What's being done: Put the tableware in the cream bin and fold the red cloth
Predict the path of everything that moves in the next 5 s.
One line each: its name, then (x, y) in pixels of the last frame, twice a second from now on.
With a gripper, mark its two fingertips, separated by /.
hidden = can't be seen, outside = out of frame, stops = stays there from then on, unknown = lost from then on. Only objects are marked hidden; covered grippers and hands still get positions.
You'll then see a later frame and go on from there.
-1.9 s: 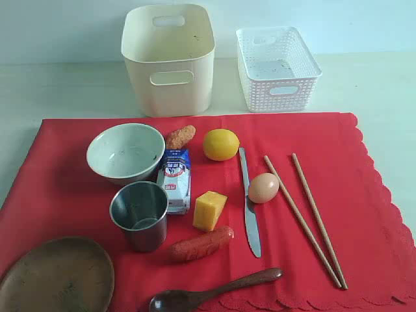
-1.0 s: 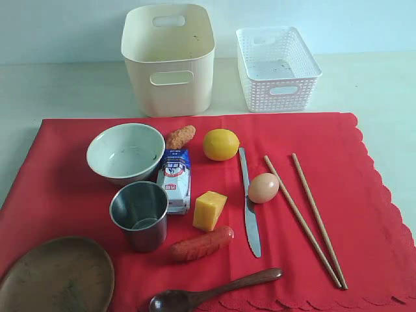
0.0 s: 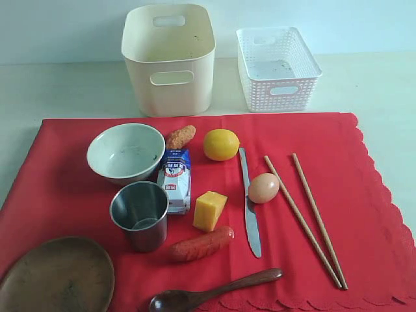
yellow lemon: (221, 144) (221, 144) (221, 144) (221, 144) (221, 144) (216, 144) (237, 114) (264, 75) (285, 45) (281, 47) (278, 47)
robot's right gripper: outside outside (311, 184)/(330, 183) (236, 163)/(271, 146) (211, 142)/(239, 123) (205, 159)/(225, 143) (212, 154)/(235, 140) (230, 87)/(259, 73) (266, 49)/(297, 42) (263, 52)/(292, 44) (262, 58)/(291, 51)

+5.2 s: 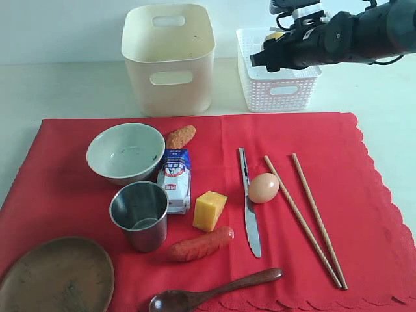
yellow lemon: (278, 46) (275, 61) (273, 76) hidden hidden hidden (272, 83) stops
robot's right gripper: (262, 58)/(291, 51) (262, 46)/(295, 38) (270, 28)/(304, 20) (312, 41)/(313, 41) (310, 126)/(316, 124) (247, 190)/(274, 158) (250, 205)/(273, 170) (247, 205)/(270, 171) (249, 203)/(268, 175) (238, 157)/(262, 132) (225, 40)/(255, 20)

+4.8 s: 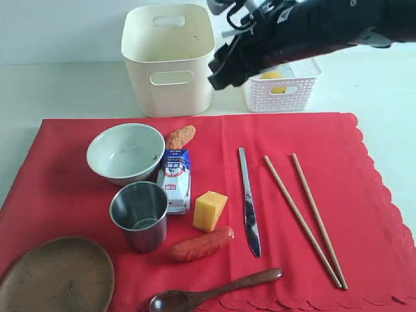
yellow lemon: (272, 83) (272, 83) (272, 83) (272, 83) (280, 78) (286, 75) (286, 74) (287, 73) hidden (287, 73) (287, 73)
brown egg: hidden hidden hidden (269, 64) (274, 77) hidden hidden hidden (263, 80) stops
robot's right gripper: (213, 67)/(242, 43) (243, 40)/(272, 23) (249, 58)/(276, 45) (249, 57)/(278, 47) (242, 62)/(273, 53) (243, 68)/(258, 63) (252, 79)/(252, 79) (199, 178)/(199, 178) (165, 259)/(174, 230) (198, 276)/(202, 232) (200, 275)/(202, 239)

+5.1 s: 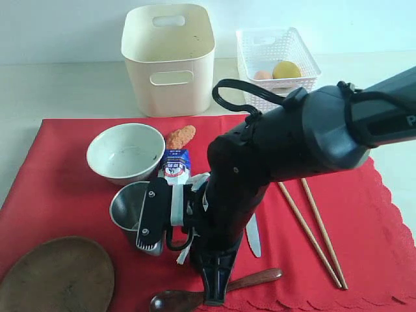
brown egg: (263, 80) (263, 80) hidden hidden (263, 80) (263, 80) (256, 64) (257, 66) (268, 62) hidden (270, 61)
red sausage: hidden hidden (184, 194) (237, 80) (276, 40) (278, 41) (272, 84) stops
robot's right gripper: (200, 271)/(202, 243) (207, 277)/(209, 250) (180, 217)/(188, 190) (236, 77)/(253, 62) (264, 49)/(281, 43) (266, 47)/(283, 42) (255, 55)/(289, 49) (265, 24)/(285, 21) (291, 45)/(292, 44) (214, 111)/(214, 111) (191, 129)/(204, 114)

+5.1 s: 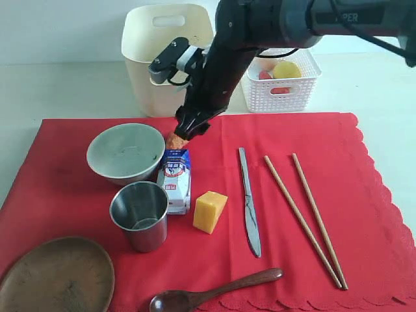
fried chicken piece: (180, 137) hidden (183, 141) hidden (291, 14) (288, 29) (282, 60) hidden hidden hidden hidden
robot's right gripper: (183, 138)/(200, 115) (176, 157)/(194, 129) (182, 158)/(196, 131) (219, 68)/(243, 40) (277, 22)/(313, 3) (265, 41)/(298, 29) (259, 70)/(292, 64) (254, 71)/(291, 68) (282, 52)/(307, 48) (326, 22)/(326, 22) (312, 87)/(312, 87)

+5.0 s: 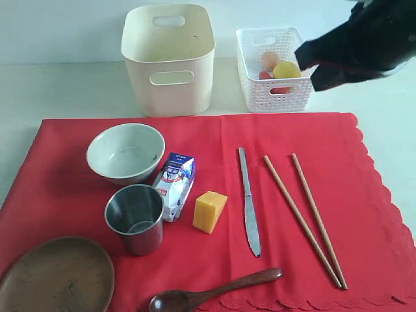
yellow cheese wedge: (209, 211) (209, 211) (209, 211) hidden (205, 213) hidden hidden hidden hidden hidden (270, 63)
robot's right gripper: (312, 87)/(312, 87) (262, 147)/(262, 147) (211, 190)/(228, 174) (192, 231)/(219, 193) (199, 238)/(221, 201) (188, 235)/(215, 195) (191, 229)/(214, 197) (222, 137)/(248, 115) (271, 101)/(299, 88) (248, 55)/(274, 47) (243, 65)/(275, 59)

